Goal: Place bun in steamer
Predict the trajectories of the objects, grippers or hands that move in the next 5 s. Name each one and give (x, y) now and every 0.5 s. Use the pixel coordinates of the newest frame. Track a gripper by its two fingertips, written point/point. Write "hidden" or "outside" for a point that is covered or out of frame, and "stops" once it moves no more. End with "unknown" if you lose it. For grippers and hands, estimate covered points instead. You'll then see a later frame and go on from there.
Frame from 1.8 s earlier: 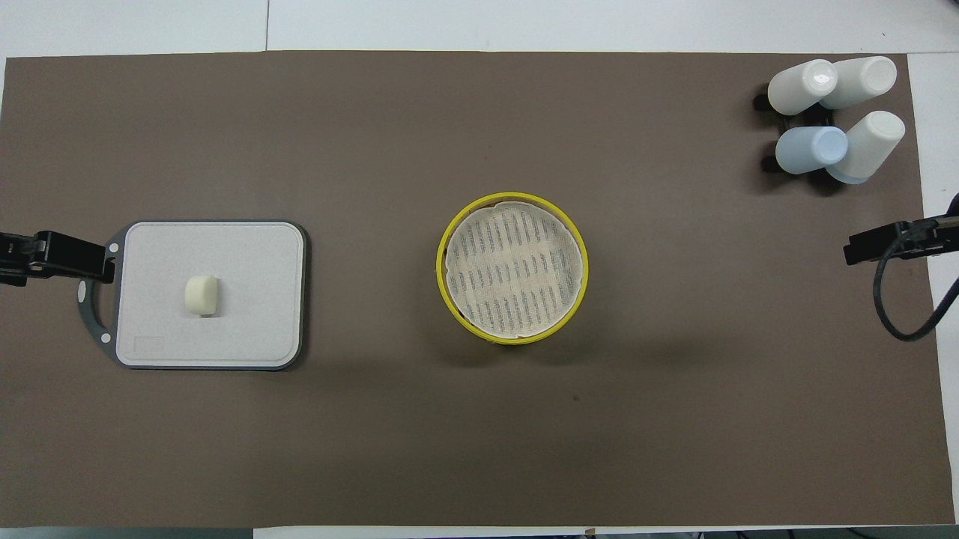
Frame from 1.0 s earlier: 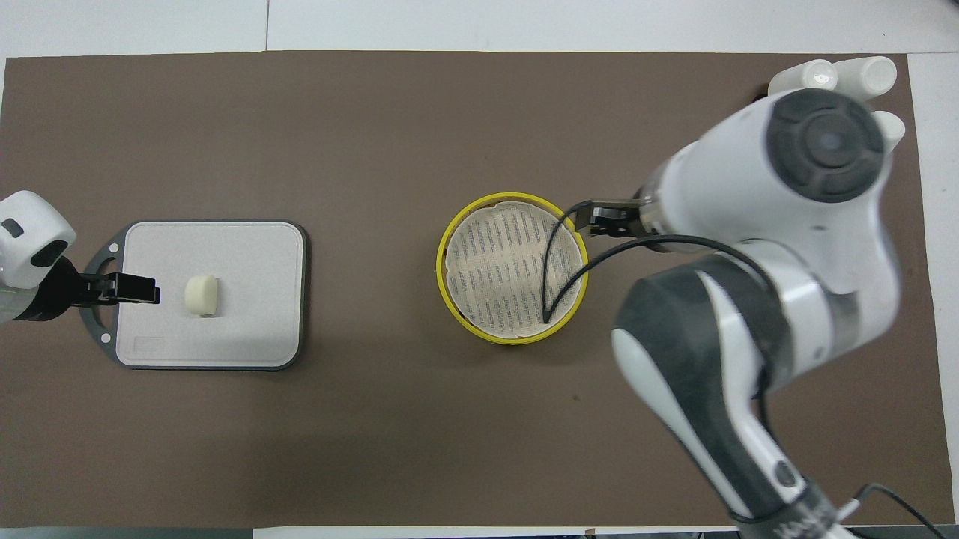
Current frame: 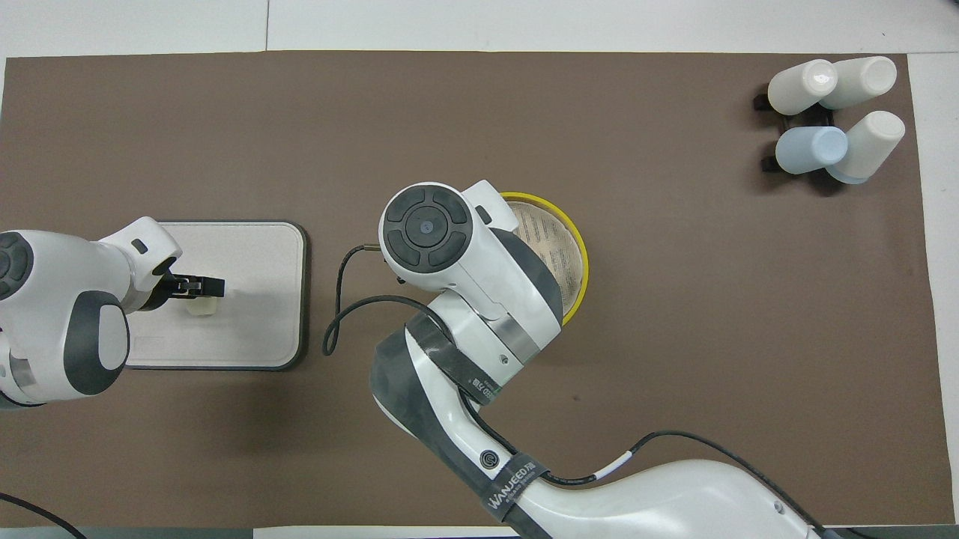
small white bun: (202, 295) (202, 295) (199, 288) (178, 268) (314, 240) hidden hidden hidden (518, 283) hidden hidden
yellow-rimmed steamer lid: (512, 268) (512, 268) (515, 268) (602, 205) (736, 157) (811, 145) (814, 161) (809, 162) (787, 166) (641, 214) (538, 250)
robot's left gripper: (217, 287)/(165, 286) (213, 294)/(186, 293) (206, 291)/(191, 291) (183, 269)/(167, 269) (298, 215)/(280, 219) (485, 243)/(469, 247) (524, 280)/(507, 283) (534, 278)/(499, 285) (499, 238)/(444, 256) (367, 224)/(301, 251) (167, 245)/(91, 259)
robot's right gripper: (475, 266)/(419, 259) (470, 276)/(419, 271) (447, 275)/(439, 274) (503, 218)/(497, 218) (667, 152)/(660, 154) (747, 154)/(740, 155) (743, 170)/(737, 171) (738, 172)/(732, 173) (714, 170)/(707, 171) (547, 212)/(541, 212) (455, 244)/(449, 244)

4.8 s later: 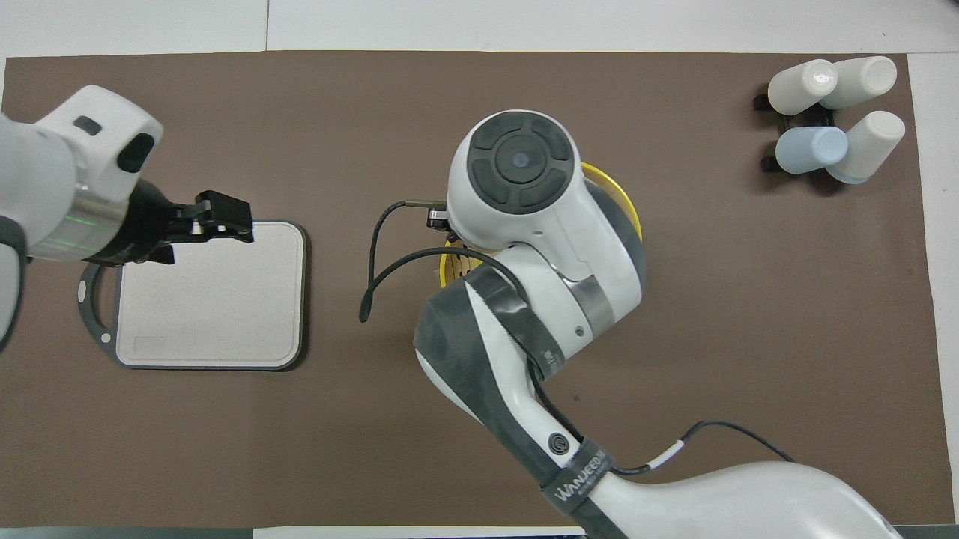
yellow-rimmed steamer lid: (559, 241) (518, 258) (518, 261) (516, 267) stops
robot's left gripper: (244, 232)/(171, 252) (127, 260)/(48, 268) (107, 277)/(23, 283) (109, 277)/(25, 282) (105, 275)/(21, 282) (104, 265)/(20, 272) (104, 263)/(20, 270) stops
robot's right gripper: (482, 231)/(475, 230) (447, 244)/(441, 243) (449, 253)/(443, 252) (446, 260)/(440, 259) (439, 265)/(433, 265) (446, 259)/(440, 259) (445, 259)/(439, 259) (444, 260)/(438, 259) (465, 246)/(430, 243) (652, 169)/(579, 178) (868, 191)/(788, 193)

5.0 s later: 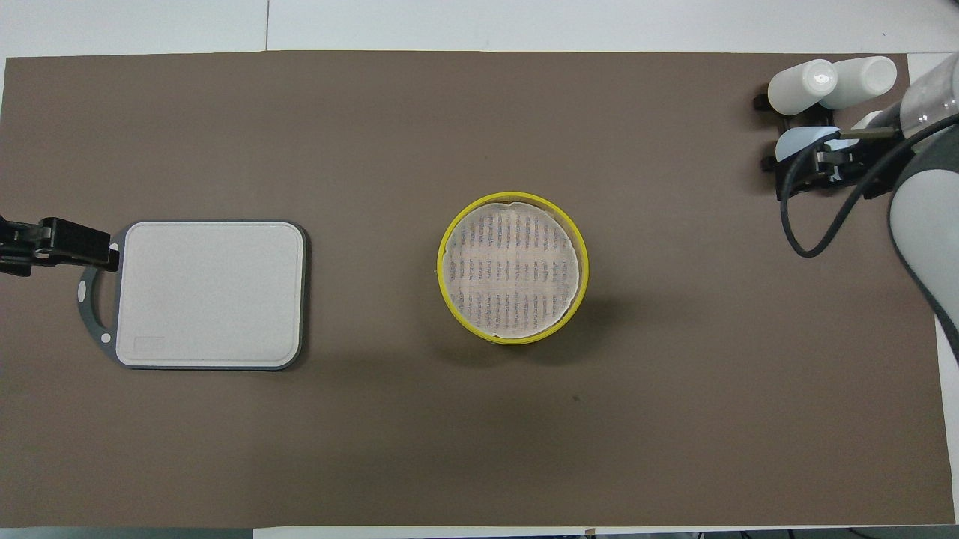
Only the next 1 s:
robot's right gripper: (866, 190)/(786, 192) (903, 225)/(825, 225) (907, 221)/(828, 224)

